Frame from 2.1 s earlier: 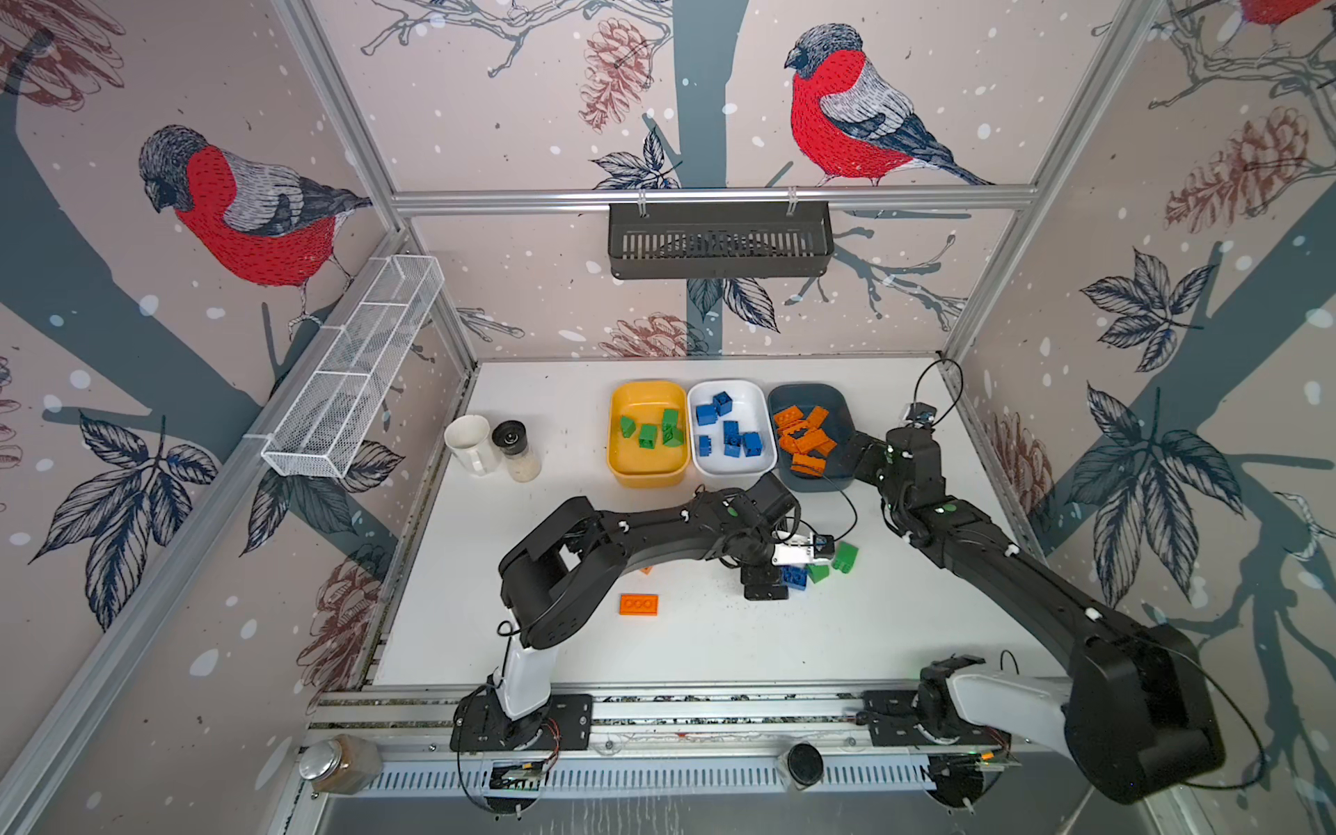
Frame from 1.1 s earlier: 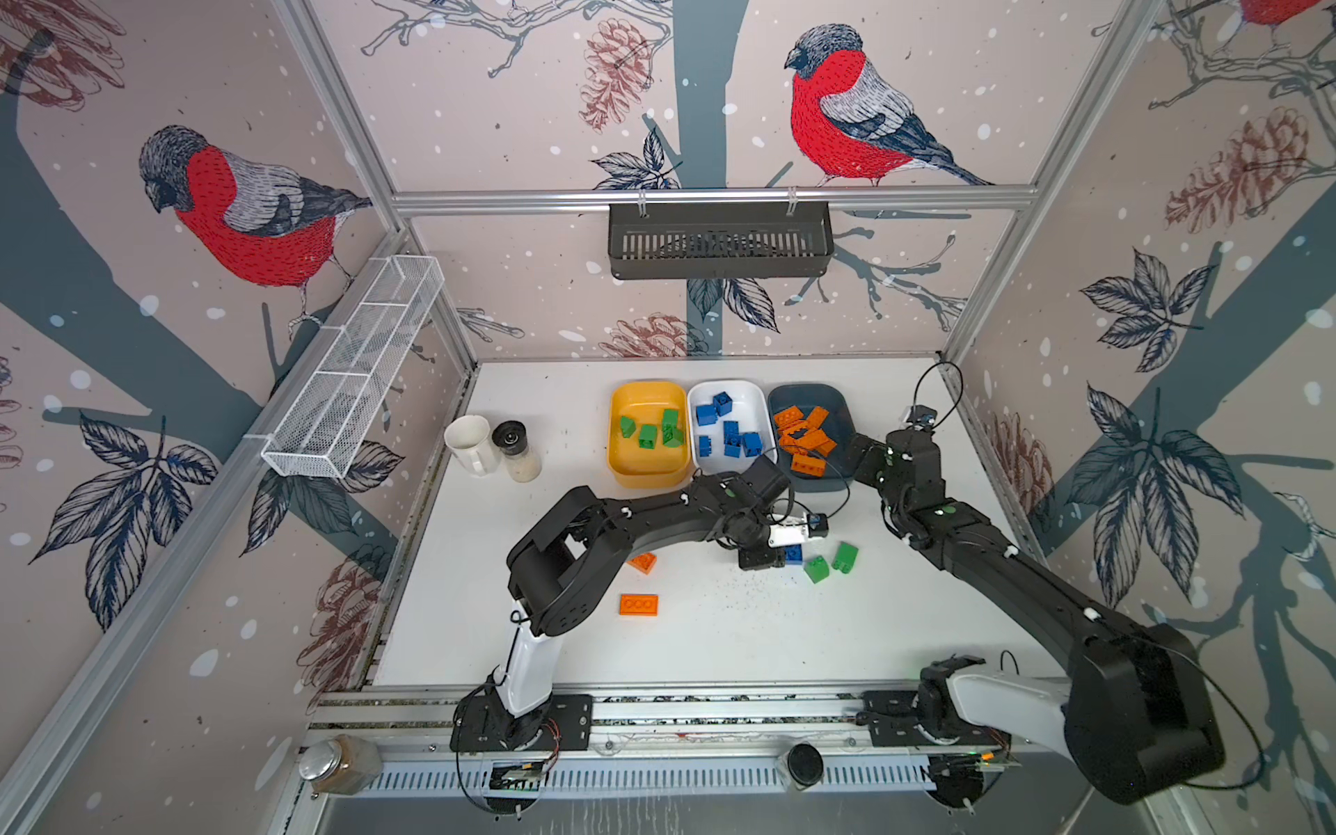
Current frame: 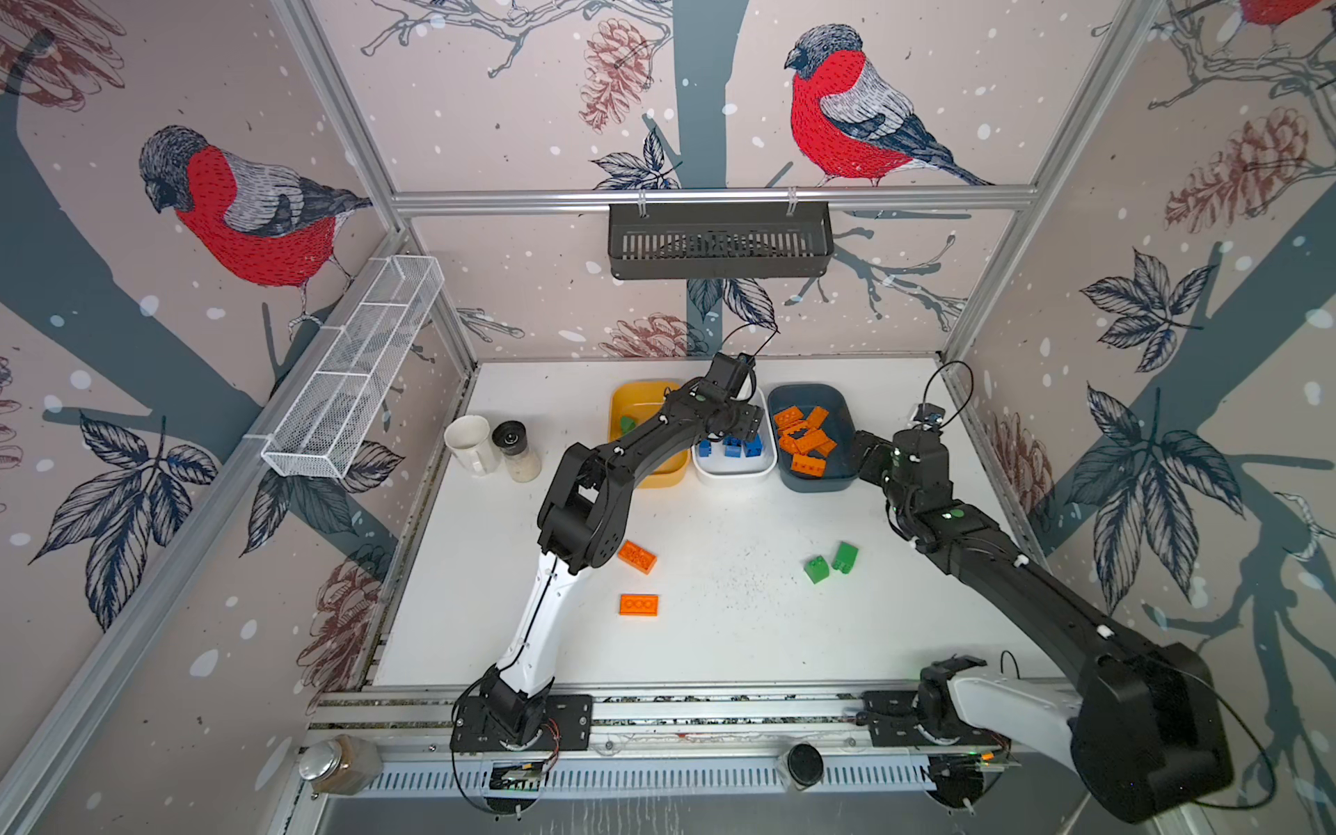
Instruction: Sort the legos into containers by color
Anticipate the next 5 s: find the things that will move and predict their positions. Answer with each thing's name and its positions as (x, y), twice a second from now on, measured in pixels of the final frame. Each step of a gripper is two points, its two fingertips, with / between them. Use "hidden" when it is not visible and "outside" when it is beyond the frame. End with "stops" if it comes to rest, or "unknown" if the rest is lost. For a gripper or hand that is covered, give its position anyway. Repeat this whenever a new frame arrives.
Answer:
small green lego brick: (816, 568) (816, 568) (816, 568) hidden hidden hidden (660, 443) stops
left gripper: (754, 432)/(751, 403) (787, 506)/(797, 464) (825, 571)/(832, 536) (819, 561)/(822, 538) (780, 525)/(783, 503) (695, 448)/(691, 428) (675, 429)/(669, 403) (672, 425)/(665, 395) (658, 425)/(648, 394) (635, 438)/(621, 407) (615, 457)/(599, 426)
right gripper: (850, 466)/(858, 434) (854, 476)/(865, 445) (856, 476)/(867, 445) (855, 478)/(867, 447) (849, 485)/(859, 454) (834, 509)/(846, 479) (826, 544)/(852, 536) (827, 563)/(853, 560) (808, 562)/(819, 545) (741, 526)/(735, 493) (677, 480)/(667, 448)

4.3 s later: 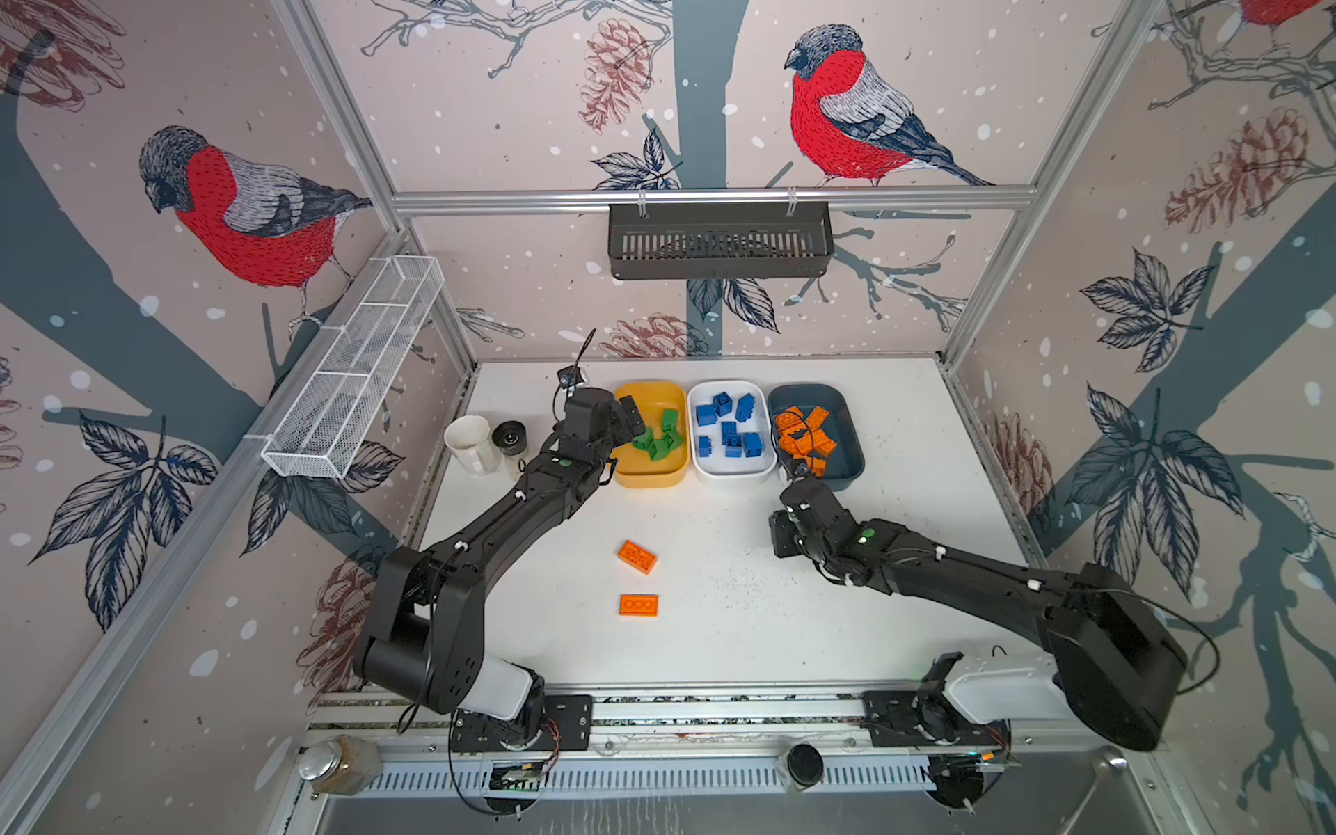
orange lego brick: (637, 557) (637, 557) (637, 557) (637, 557) (637, 557) (637, 557) (652, 554) (693, 529) (762, 457) (793, 432) (794, 430)
left gripper: (643, 430)/(630, 399) (622, 451)/(607, 420) (603, 467)/(586, 435) (588, 476)/(568, 446) (586, 479)/(565, 449) (589, 480)/(568, 449) (597, 483)/(579, 451) (621, 478)/(607, 447) (643, 503)/(634, 470) (647, 538)/(640, 503) (647, 553)/(641, 517)
right gripper: (777, 553)/(772, 520) (687, 486)/(678, 453) (662, 471)/(649, 440) (634, 520)/(645, 519) (621, 561)/(648, 577) (623, 563)/(648, 581) (640, 558)/(665, 578) (684, 536)/(706, 559) (754, 480)/(758, 461) (788, 434)/(800, 435) (786, 414)/(810, 425)

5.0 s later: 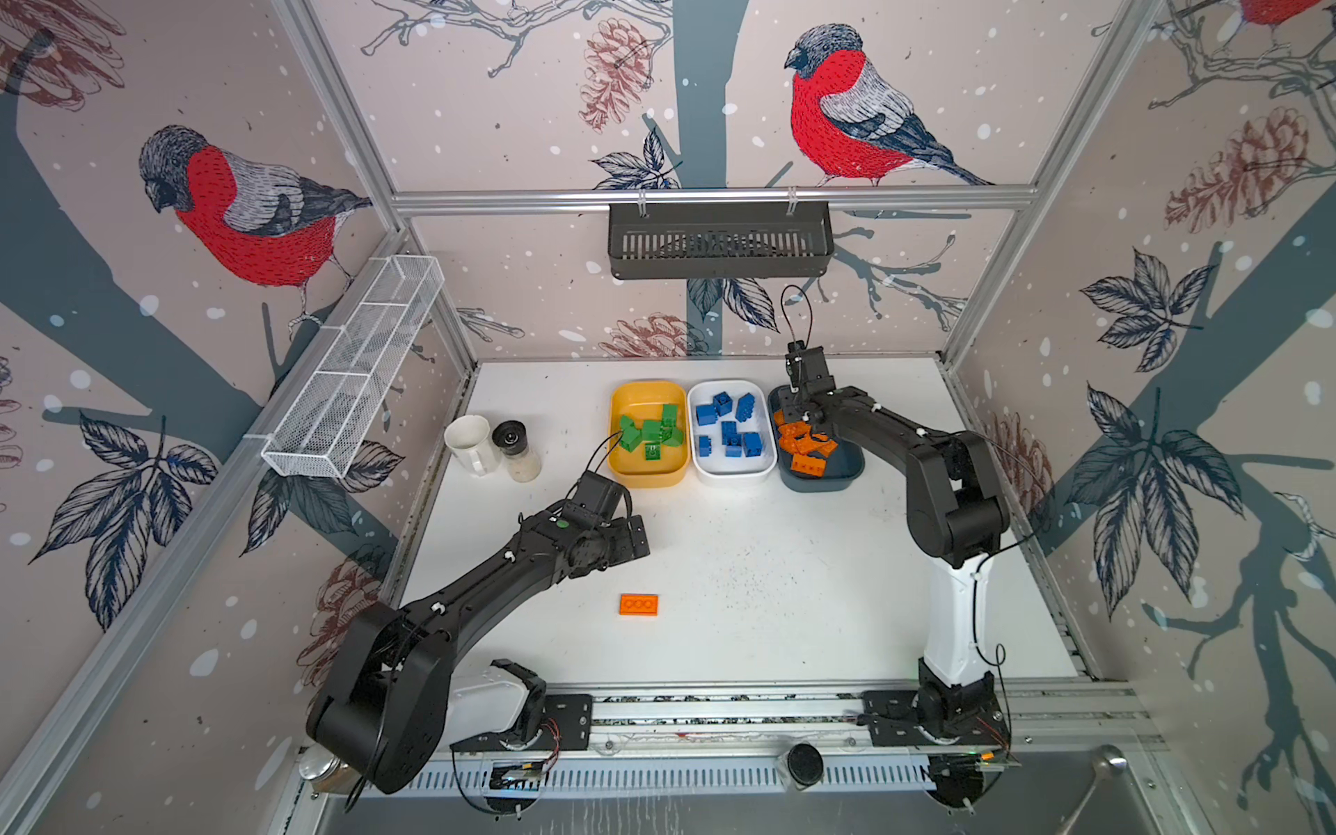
orange lego brick: (639, 603) (639, 603) (639, 603) hidden hidden hidden hidden (803, 407) (823, 408) (820, 418) (826, 427)
left gripper: (647, 553)/(641, 518) (660, 578)/(658, 541) (667, 610)/(670, 572) (665, 619)/(670, 581) (668, 616)/(672, 580) (701, 549)/(705, 517) (753, 481)/(759, 452) (807, 440)/(812, 415) (826, 440)/(833, 415) (801, 455)/(810, 427) (699, 472)/(700, 440)
right gripper: (785, 413)/(810, 424) (779, 397)/(812, 417) (782, 397)/(814, 417) (783, 397)/(814, 417) (786, 400)/(817, 421) (805, 420)/(826, 439) (830, 422)/(841, 449) (882, 420)/(871, 451) (893, 423)/(881, 456) (896, 431)/(883, 463) (905, 448)/(889, 477)

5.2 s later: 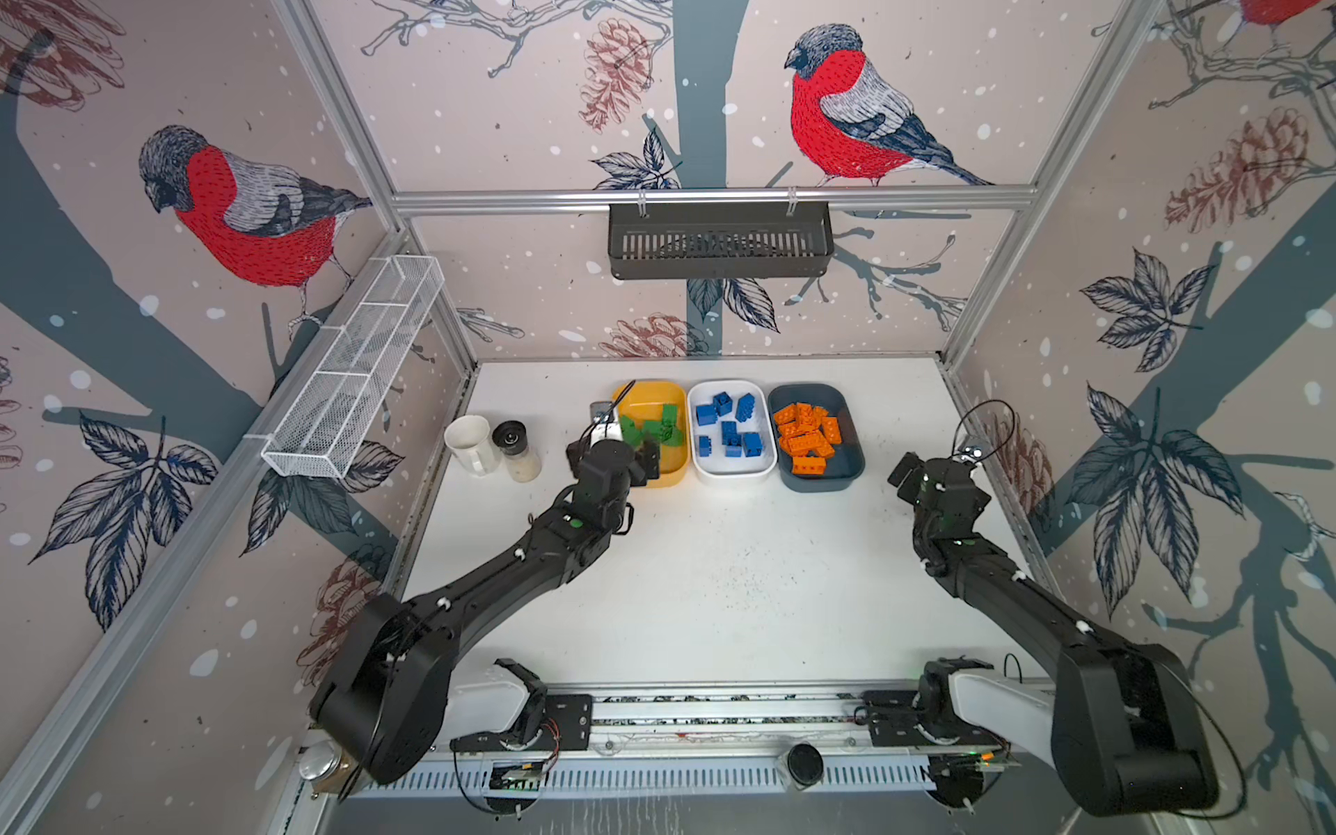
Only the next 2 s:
left gripper: (658, 478)/(655, 445) (487, 497)/(571, 482) (472, 497)/(543, 468) (482, 493)/(553, 469) (486, 493)/(555, 470)
right gripper: (908, 455)/(891, 482) (897, 466)/(974, 498) (881, 466)/(962, 491) stops

